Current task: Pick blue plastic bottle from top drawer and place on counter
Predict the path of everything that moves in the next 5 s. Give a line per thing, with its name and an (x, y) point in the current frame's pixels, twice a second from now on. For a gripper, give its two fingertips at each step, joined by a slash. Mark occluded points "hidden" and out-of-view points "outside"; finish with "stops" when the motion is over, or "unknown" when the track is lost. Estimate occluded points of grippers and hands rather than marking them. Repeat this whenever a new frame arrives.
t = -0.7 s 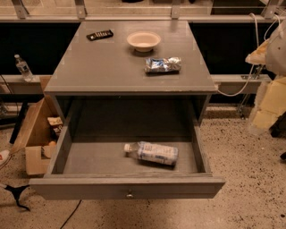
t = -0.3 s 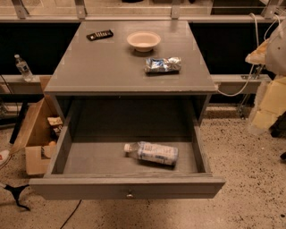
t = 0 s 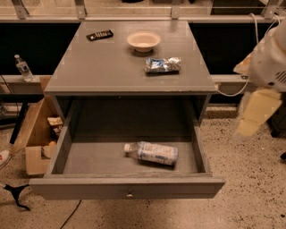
robot gripper with yellow fingers: (240, 138)/(234, 69) (204, 155)/(206, 92) (185, 163)/(190, 104) (172, 165)/(177, 110) (156, 165)/(161, 116) (147, 166)/(152, 121) (144, 167)/(150, 124) (143, 166)/(150, 124) (146, 165)/(152, 127) (150, 162)/(154, 134) (153, 159)/(156, 139)

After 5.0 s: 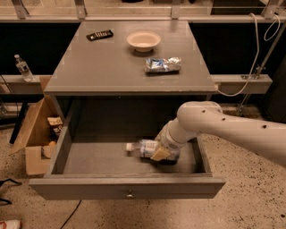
clear plastic bottle with blue label: (155, 150) (161, 135) (158, 124) (148, 111) (131, 89) (123, 78) (115, 68) (106, 60) (100, 59) stops
robot gripper with yellow fingers: (153, 159)/(156, 139) (159, 145)/(162, 124) (157, 134)/(159, 113) (147, 121)/(150, 99) (131, 99)/(135, 77) (123, 89)/(127, 67) (115, 78)/(120, 58) (105, 70)/(110, 50) (97, 68)/(103, 49) (94, 69)/(99, 50) (94, 69)/(100, 51)

